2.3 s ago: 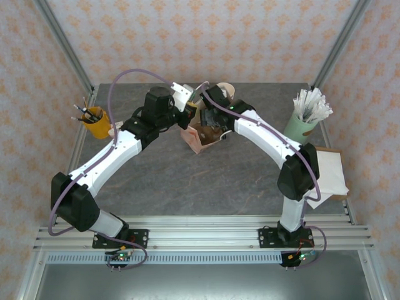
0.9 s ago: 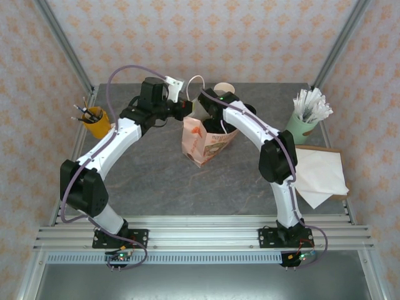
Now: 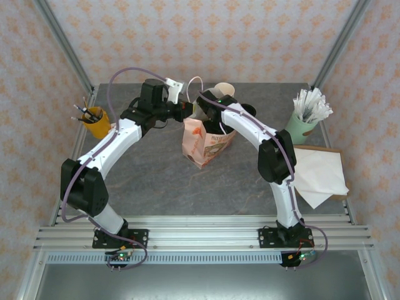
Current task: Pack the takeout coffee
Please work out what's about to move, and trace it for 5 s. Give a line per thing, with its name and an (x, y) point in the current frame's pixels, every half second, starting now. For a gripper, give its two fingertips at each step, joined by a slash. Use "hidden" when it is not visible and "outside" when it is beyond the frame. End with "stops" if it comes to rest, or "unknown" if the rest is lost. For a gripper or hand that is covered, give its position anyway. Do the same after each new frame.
robot's left gripper: (194, 106)/(194, 107) (193, 107)/(194, 107) (193, 107)/(193, 107) (194, 106)/(194, 106) (193, 106)/(193, 106) (194, 106)/(194, 106) (192, 105)/(193, 105) (190, 108)/(190, 108) (192, 113)/(192, 113) (188, 110)/(188, 110) (181, 105)/(190, 110)
robot's right gripper: (210, 139)/(227, 135) (209, 139)/(226, 136) (207, 137)/(223, 135) (204, 137)/(220, 135) (204, 137)/(220, 135) (203, 137)/(219, 135) (198, 133)/(213, 131) (202, 138)/(218, 137) stops

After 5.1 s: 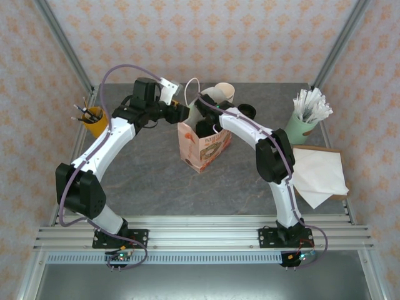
pink printed paper bag: (204, 133) (204, 133) (203, 131) (202, 129) (204, 130) (206, 131) (207, 131) (208, 129) (210, 126) (210, 126) (206, 129)
coffee cup with black lid: (205, 133) (205, 133) (204, 131) (204, 129) (205, 131) (206, 132) (207, 132) (208, 129) (210, 127) stops
robot's left gripper: (180, 106)/(189, 110) (158, 96)/(178, 98) (180, 109)/(193, 114) (187, 113)/(187, 114) (189, 113)/(189, 113) (196, 119)/(196, 120) (195, 121)/(195, 121) (195, 119)/(195, 120) (195, 119)/(195, 119) (192, 117)/(192, 117) (184, 108)/(185, 109)
robot's right gripper: (203, 137)/(220, 136) (203, 136)/(220, 136) (202, 130)/(219, 130) (202, 133)/(219, 132) (204, 132)/(221, 130) (204, 131)/(220, 130) (204, 130)/(221, 129) (203, 124)/(224, 123) (204, 120)/(226, 120) (203, 118)/(225, 114) (201, 116)/(222, 108)

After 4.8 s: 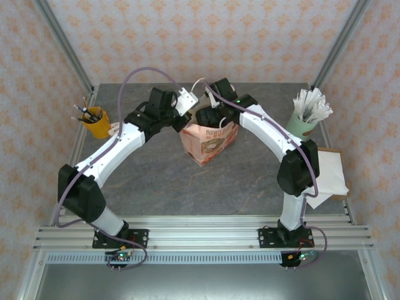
pink printed paper bag: (208, 129) (204, 128) (192, 117) (184, 114) (178, 112) stops
coffee cup with black lid: (210, 125) (209, 126) (199, 116) (189, 114) (181, 112) stops
white paper-wrapped straw: (301, 111) (301, 111) (301, 111) (301, 111) (301, 111) (301, 111) (301, 111) (301, 111) (301, 111) (300, 111) (276, 94)
robot's left gripper: (189, 112)/(189, 113) (183, 108)/(184, 109) (179, 107)/(179, 107) (170, 102)/(178, 106) (147, 92)/(170, 99) (145, 97)/(169, 101) (115, 101)/(138, 92) (112, 106)/(134, 94) (116, 108)/(138, 96) (130, 98)/(150, 92) (149, 86)/(159, 86)
robot's right gripper: (202, 119)/(223, 112) (203, 112)/(224, 105) (225, 84)/(251, 85) (231, 86)/(255, 93) (255, 97)/(277, 112) (251, 104)/(273, 118) (281, 93)/(301, 106) (298, 112)/(307, 114) (300, 115)/(307, 116) (302, 113)/(302, 113) (284, 91)/(284, 91)

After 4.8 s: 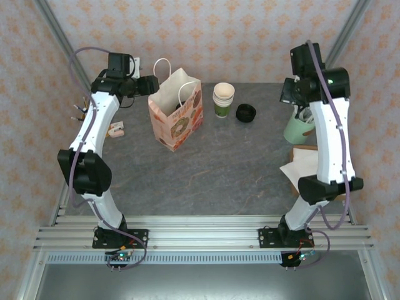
pink printed paper bag: (176, 112) (177, 112) (183, 116) (188, 119) stops
coffee cup with black lid: (181, 112) hidden (188, 116) (191, 118) stops
white paper-wrapped straw: (295, 105) (248, 79) (221, 81) (199, 95) hidden hidden hidden hidden hidden hidden hidden
white napkin: (312, 178) (312, 178) (312, 178) (312, 178) (312, 178) (312, 178) (312, 178) (312, 178) (312, 178) (312, 177) (309, 159)
robot's left gripper: (142, 87)/(156, 85) (165, 90)/(165, 91) (176, 96)/(176, 96) (178, 96)/(178, 96) (175, 100)/(175, 100) (152, 96)/(161, 95) (133, 107)/(154, 102) (128, 106)/(150, 101) stops
robot's right gripper: (296, 96)/(296, 96) (255, 77)/(255, 77) (229, 77)/(229, 77) (208, 90)/(208, 90) (196, 87)/(212, 93) (298, 154)/(309, 179) (289, 167)/(283, 188) (292, 176)/(292, 179) (293, 167)/(288, 188) (289, 169)/(288, 180) (297, 168)/(297, 168)

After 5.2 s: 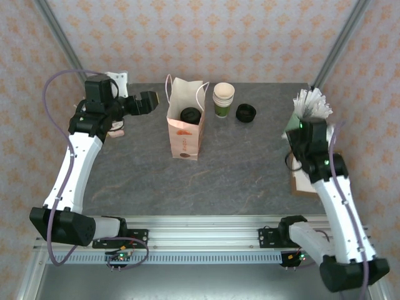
white napkin: (308, 148) (201, 66) (179, 69) (173, 90) (163, 94) (164, 76) (168, 74) (174, 78) (180, 86) (186, 95) (188, 102)
robot's left gripper: (134, 98)/(155, 96) (126, 75)/(149, 72) (135, 79)/(156, 79) (143, 66)/(159, 84) (159, 78)/(160, 78) (162, 62)/(162, 62) (165, 59)/(165, 59) (181, 72)/(181, 72) (186, 80)/(187, 80) (183, 85)/(184, 85) (190, 103)/(190, 103)
robot's right gripper: (297, 135)/(297, 135) (198, 59)/(198, 59) (172, 62)/(172, 62) (165, 76)/(165, 76) (166, 77)/(181, 77) (245, 63)/(271, 77) (263, 77)/(286, 94) (272, 80)/(294, 98) (267, 82)/(290, 99) (270, 96)/(293, 111) (271, 96)/(294, 113)

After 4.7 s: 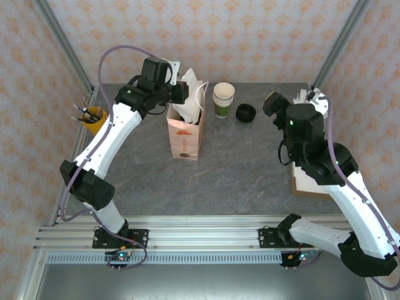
white napkin: (188, 98) (188, 104) (188, 110) (187, 111) (188, 107) stops
robot's left gripper: (187, 90)/(187, 90) (189, 105)/(189, 105) (189, 112)/(189, 112) (185, 108)/(190, 110) (173, 90)/(191, 94) (110, 105)/(138, 102) (84, 151)/(108, 142) (109, 150)/(130, 143) (120, 144)/(141, 141) (116, 143)/(137, 139) (115, 143)/(137, 139)
robot's right gripper: (276, 97)/(299, 114) (267, 94)/(291, 110) (263, 94)/(288, 109) (262, 95)/(287, 110) (264, 95)/(288, 110) (282, 125)/(306, 136) (284, 147)/(307, 156) (274, 148)/(296, 154) (269, 140)/(290, 145) (272, 140)/(293, 146) (270, 137)/(291, 142)

